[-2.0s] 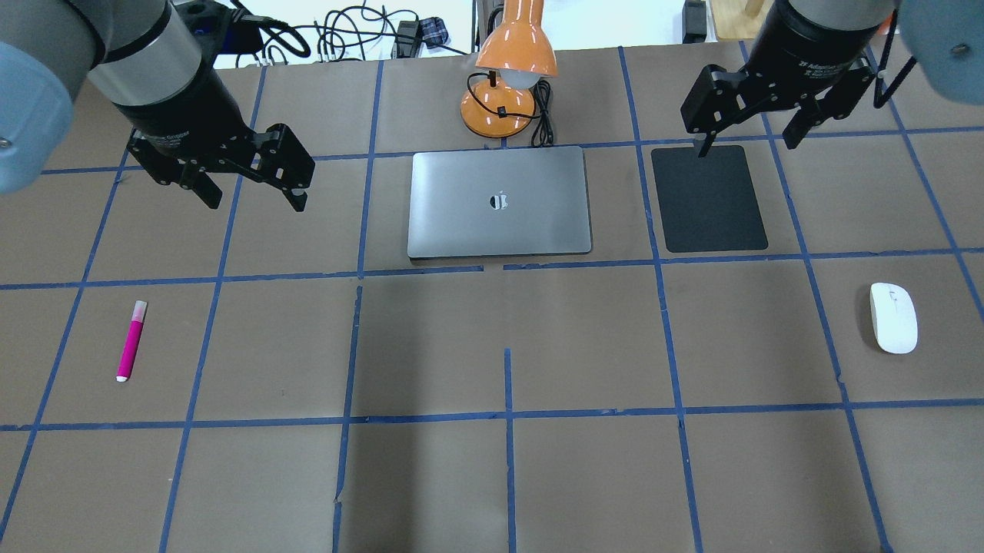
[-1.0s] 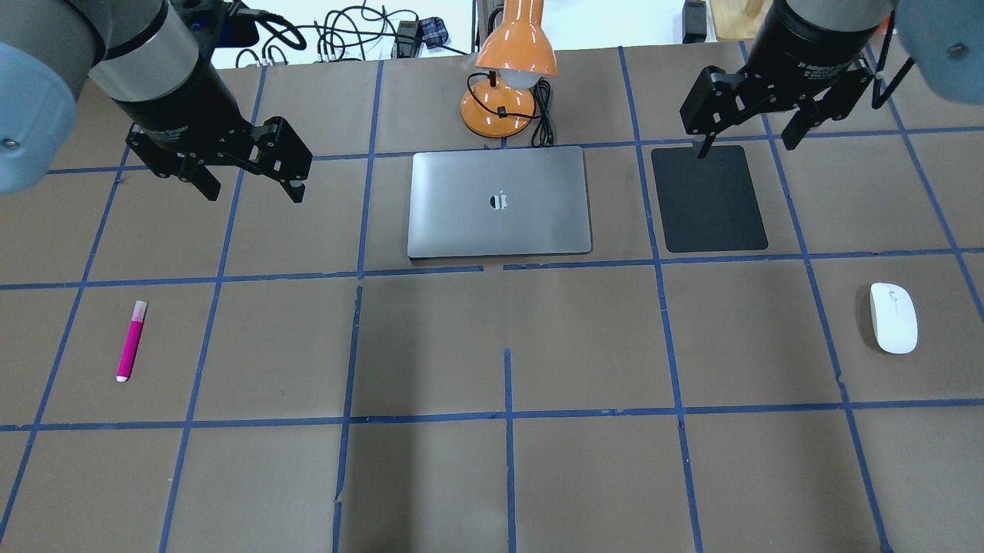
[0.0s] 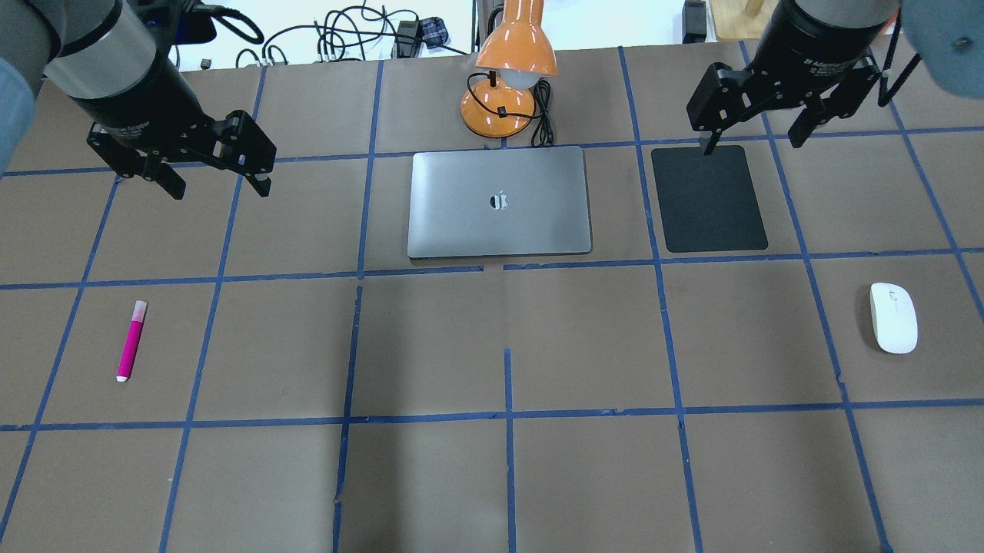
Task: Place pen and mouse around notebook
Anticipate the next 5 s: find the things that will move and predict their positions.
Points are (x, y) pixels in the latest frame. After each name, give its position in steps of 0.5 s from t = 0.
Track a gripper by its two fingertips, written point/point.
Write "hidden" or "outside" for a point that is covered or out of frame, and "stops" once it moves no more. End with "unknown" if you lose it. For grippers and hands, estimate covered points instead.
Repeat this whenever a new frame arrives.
white computer mouse: (893, 318) (893, 318) (893, 318) (893, 318) (893, 318) (893, 318) (893, 318) (898, 313) (905, 283) (815, 231) (755, 205)
robot's left gripper: (185, 193)/(263, 190) (154, 203)/(229, 196) (117, 224)/(185, 220) (102, 255)/(162, 258) (86, 299)/(143, 304) (83, 319)/(138, 320) (96, 333)/(148, 332) (112, 341)/(153, 339) (113, 343)/(148, 341) (119, 344)/(146, 342) (123, 336)/(133, 336)
robot's right gripper: (706, 149)/(788, 142) (710, 156)/(792, 150) (765, 189)/(841, 187) (851, 234)/(918, 235) (874, 281)/(935, 281) (864, 301)/(922, 303) (864, 309)/(921, 309) (871, 312)/(909, 311) (884, 277)/(923, 275) (796, 222)/(832, 215) (728, 197)/(760, 191)

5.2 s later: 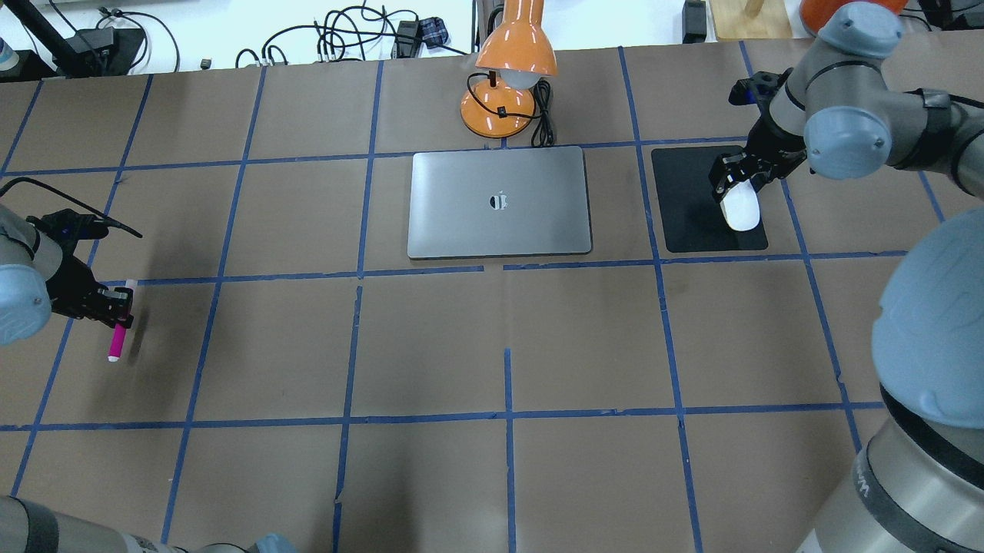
pink marker pen: (121, 321) (163, 276) (240, 251) (336, 254) (411, 261) (467, 270) (501, 281) (500, 284) (500, 288) (498, 296) (498, 296)
robot's left gripper: (120, 323)/(130, 323) (156, 277)/(167, 276) (238, 254)/(248, 251) (334, 257)/(344, 252) (413, 261)/(421, 254) (473, 273)/(478, 264) (509, 288)/(512, 278) (512, 293)/(515, 283) (501, 293)/(504, 283) (498, 302)/(501, 291) (495, 305)/(507, 271)
robot's right gripper: (718, 196)/(749, 191) (705, 201)/(737, 197) (727, 162)/(779, 153) (734, 107)/(799, 96) (709, 112)/(789, 104) (702, 137)/(780, 130) (707, 138)/(786, 133) (715, 142)/(795, 136) (715, 142)/(795, 136) (709, 135)/(788, 130) (709, 133)/(788, 128)

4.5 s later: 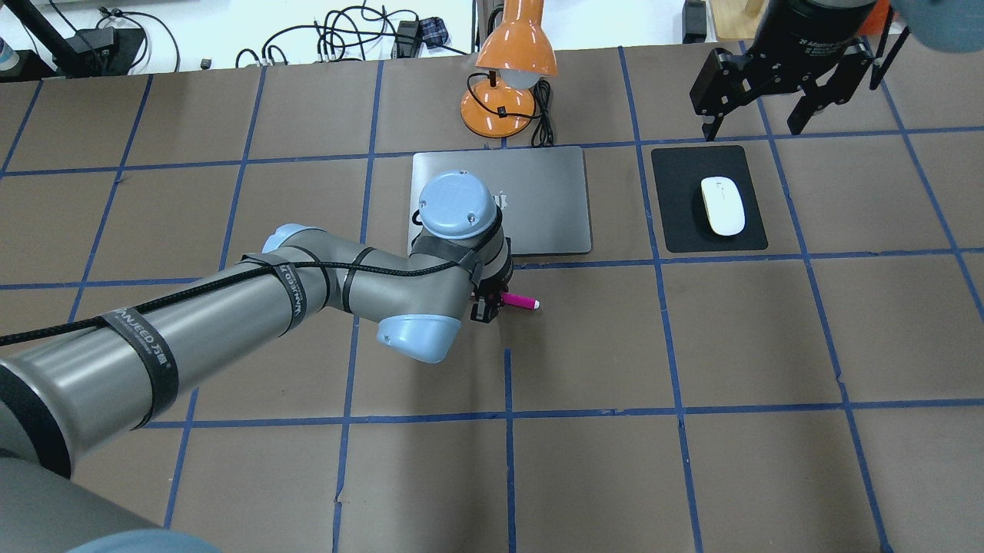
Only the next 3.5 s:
robot's left gripper: (498, 302)/(501, 291) (495, 305)/(507, 271) (463, 276)/(498, 232) (396, 239)/(450, 212) (299, 207)/(362, 206) (239, 228)/(311, 234) (213, 248)/(292, 253) (210, 244)/(287, 246)

